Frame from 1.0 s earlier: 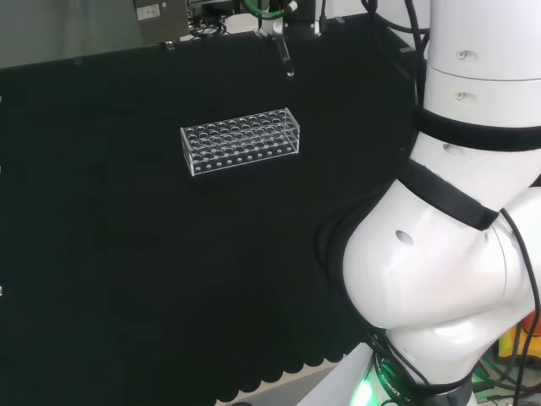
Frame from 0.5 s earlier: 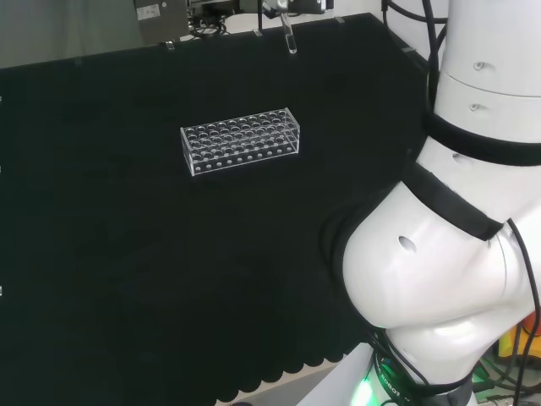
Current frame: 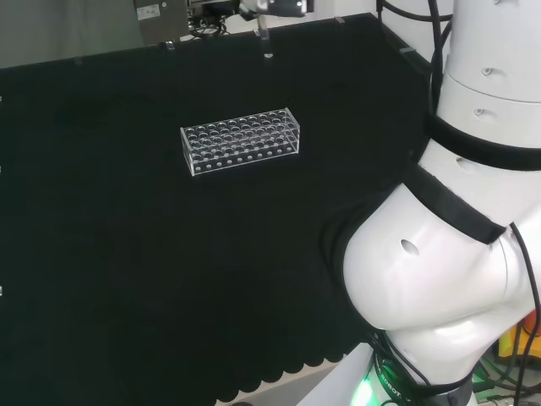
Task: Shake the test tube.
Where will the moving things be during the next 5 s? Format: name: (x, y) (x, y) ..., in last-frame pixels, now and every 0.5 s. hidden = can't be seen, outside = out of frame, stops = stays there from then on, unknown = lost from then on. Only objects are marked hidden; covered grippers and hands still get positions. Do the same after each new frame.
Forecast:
clear glass test tube: (264, 31) (221, 26) (211, 23) (264, 32) (322, 39) (334, 34) (299, 32) (251, 27) (229, 24) (267, 41) (346, 41)
robot's hand: (251, 12) (206, 3) outside (250, 13) (342, 19) (350, 10) (291, 11) outside outside (251, 17) (335, 24)

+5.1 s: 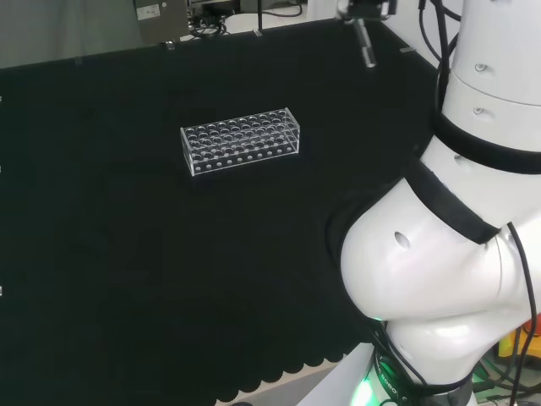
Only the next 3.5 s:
clear glass test tube: (363, 41) (347, 35) (282, 37) (230, 31) (245, 28) (307, 32) (354, 36) (338, 43)
robot's hand: (350, 21) (351, 11) (272, 19) outside (222, 6) (286, 21) (354, 12) (331, 20)

